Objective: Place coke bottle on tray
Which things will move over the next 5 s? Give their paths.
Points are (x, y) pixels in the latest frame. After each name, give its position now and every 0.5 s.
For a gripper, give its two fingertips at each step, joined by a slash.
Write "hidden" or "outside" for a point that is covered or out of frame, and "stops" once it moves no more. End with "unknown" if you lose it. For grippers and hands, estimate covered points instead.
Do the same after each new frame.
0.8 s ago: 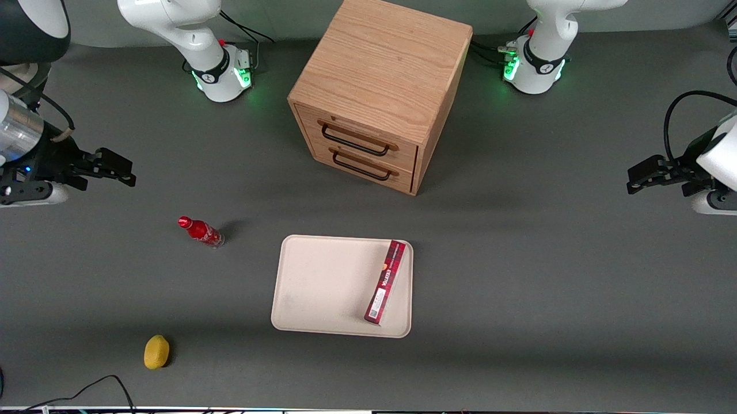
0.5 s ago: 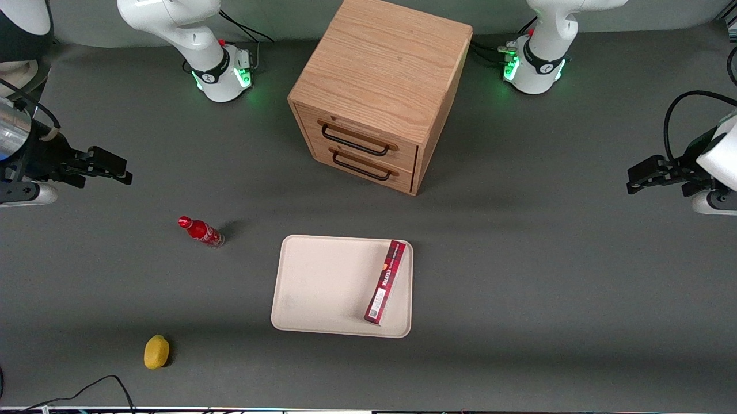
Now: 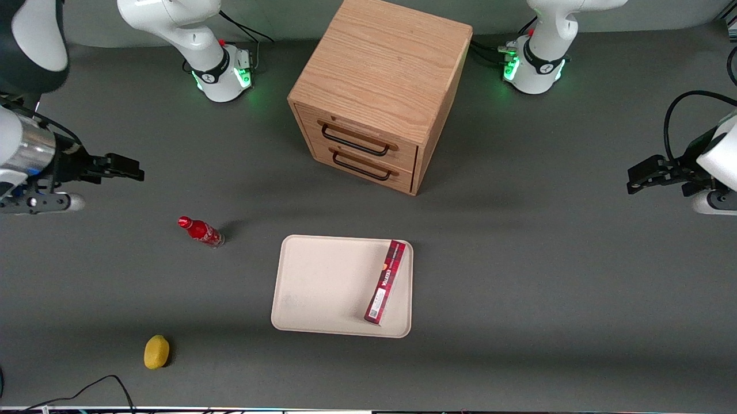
red coke bottle: (201, 232) (201, 232) (201, 232) (201, 232) (201, 232) (166, 204) (173, 218) (240, 275) (282, 302) stops
gripper: (101, 179)/(141, 176) (145, 199)/(180, 196) (164, 214)/(196, 211) (177, 222)/(200, 219) (183, 223)/(194, 222) (142, 194)/(155, 192) (126, 193)/(141, 191) (234, 283)/(246, 282) (269, 294)/(281, 294) (260, 294)/(285, 293) (192, 228)/(230, 228)

